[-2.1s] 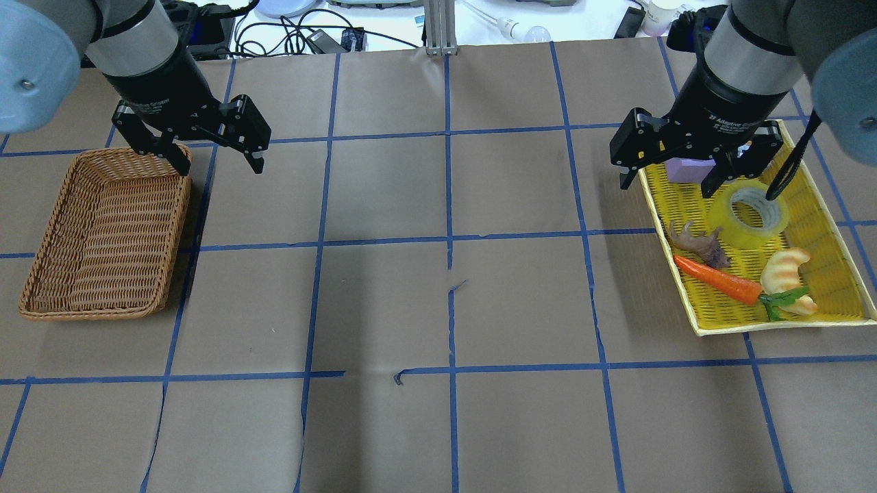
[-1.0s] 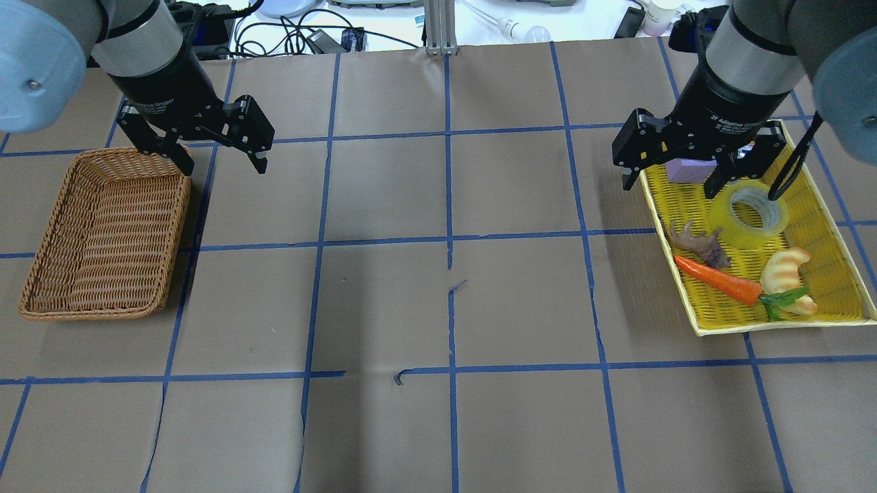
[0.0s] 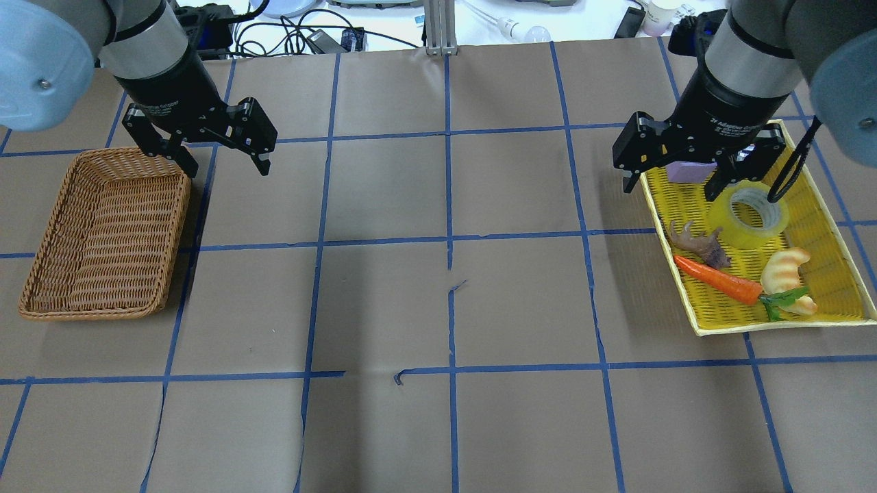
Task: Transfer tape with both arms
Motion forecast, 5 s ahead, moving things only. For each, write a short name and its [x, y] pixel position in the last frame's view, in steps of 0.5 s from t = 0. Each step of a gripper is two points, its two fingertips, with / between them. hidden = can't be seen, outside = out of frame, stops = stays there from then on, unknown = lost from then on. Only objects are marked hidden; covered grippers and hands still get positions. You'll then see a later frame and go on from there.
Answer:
yellow tape roll: [748, 214] [748, 214] [748, 214] [748, 214] [748, 214] [749, 214] [751, 216] [751, 217] [752, 218] [764, 217] [770, 209]
brown toy animal: [699, 245] [699, 245] [699, 245] [699, 245] [699, 245] [699, 245] [699, 245] [699, 245] [699, 242] [697, 215] [696, 200]
robot's right gripper: [628, 187]/[704, 195] [628, 185]/[703, 193] [629, 187]/[704, 195] [664, 184]/[738, 187] [729, 184]/[795, 181] [747, 197]/[801, 184] [724, 227]/[771, 213] [719, 228]/[762, 215] [718, 230]/[755, 220] [735, 226]/[746, 223] [743, 212]/[754, 209]

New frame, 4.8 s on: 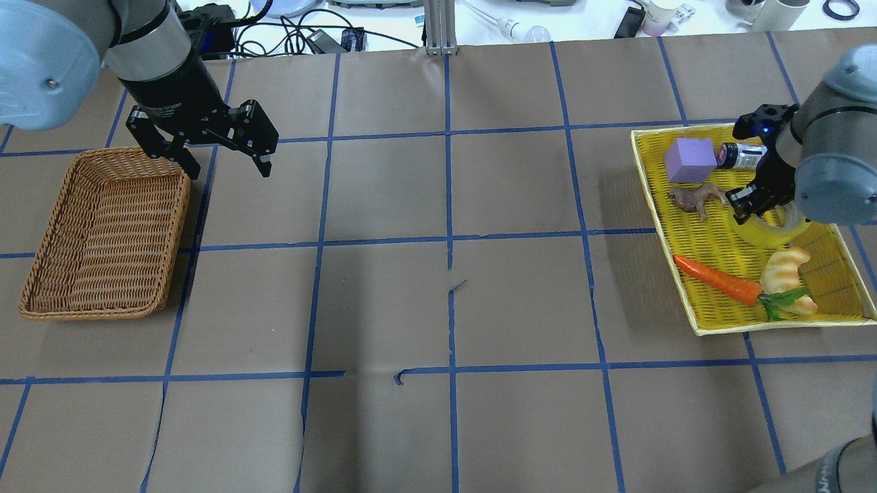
yellow tape roll: [770, 216] [770, 199] [737, 171] [646, 170] [552, 204] [479, 237] [431, 268] [408, 291] stops
robot's left gripper: [200, 174]/[265, 171] [200, 174]/[265, 172] [200, 175]/[265, 172] [199, 175]/[265, 172] [199, 175]/[264, 172] [199, 175]/[265, 173] [200, 176]/[266, 173] [201, 175]/[266, 172] [202, 173]/[267, 170] [212, 172]/[276, 168] [270, 204]/[332, 201]
robot's right gripper: [740, 218]/[751, 215] [741, 202]/[753, 200] [702, 163]/[716, 162] [607, 160]/[621, 160] [513, 193]/[526, 193] [443, 226]/[455, 227] [401, 255]/[412, 257] [378, 280]/[389, 283] [370, 251]/[412, 262] [466, 170]/[519, 188] [589, 154]/[650, 161]

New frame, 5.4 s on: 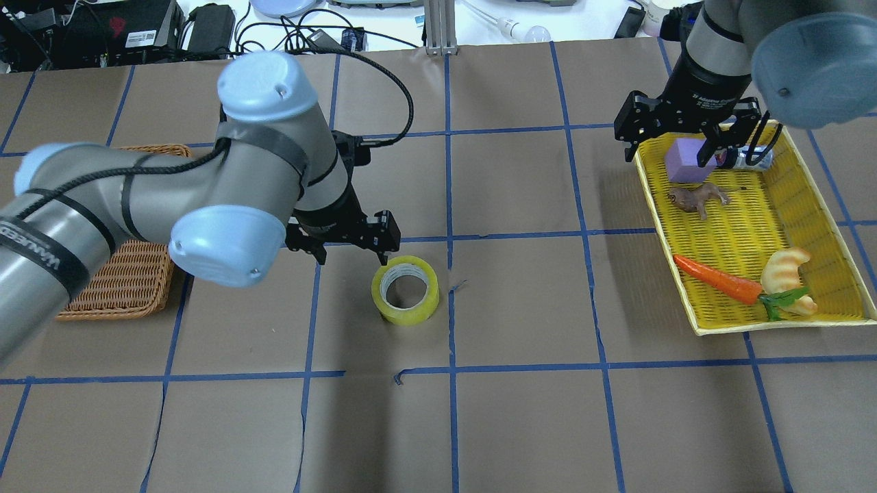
yellow tape roll: [406, 290] [406, 290] [406, 290] [403, 289] [383, 280] [323, 258] [218, 243] [124, 240] [90, 246] [119, 251] [122, 249]
robot's left gripper: [324, 256]/[381, 256] [342, 281]/[395, 282] [354, 278]/[402, 279] [360, 287]/[400, 289] [365, 285]/[376, 286] [299, 258]/[310, 260] [194, 226]/[206, 229] [88, 238]/[100, 241] [64, 239]/[76, 242] [97, 244]/[106, 247] [88, 234]/[108, 240]
robot's right gripper: [629, 156]/[695, 161] [613, 164]/[683, 166] [608, 164]/[677, 164] stops

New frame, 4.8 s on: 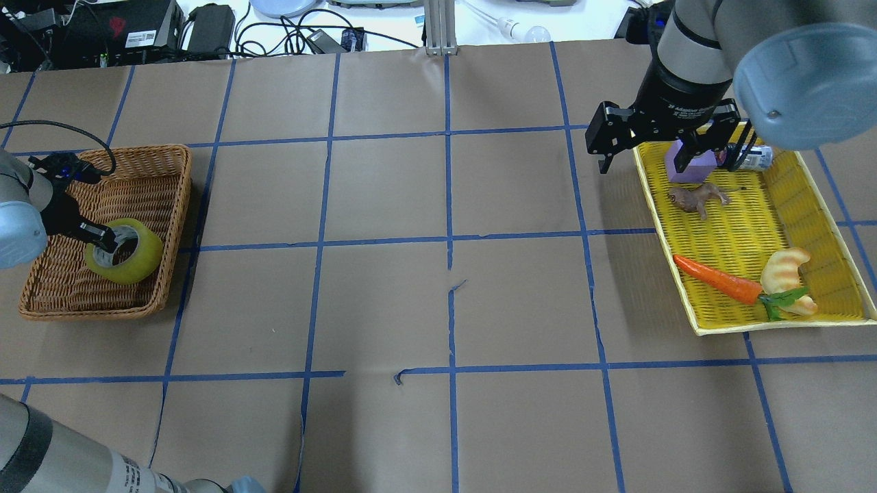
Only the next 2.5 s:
robot's left gripper: [100, 244]/[112, 247] [61, 210]/[99, 223] [69, 179]/[119, 192] [132, 176]/[188, 180] [200, 185]/[263, 181] [185, 166]/[256, 160]

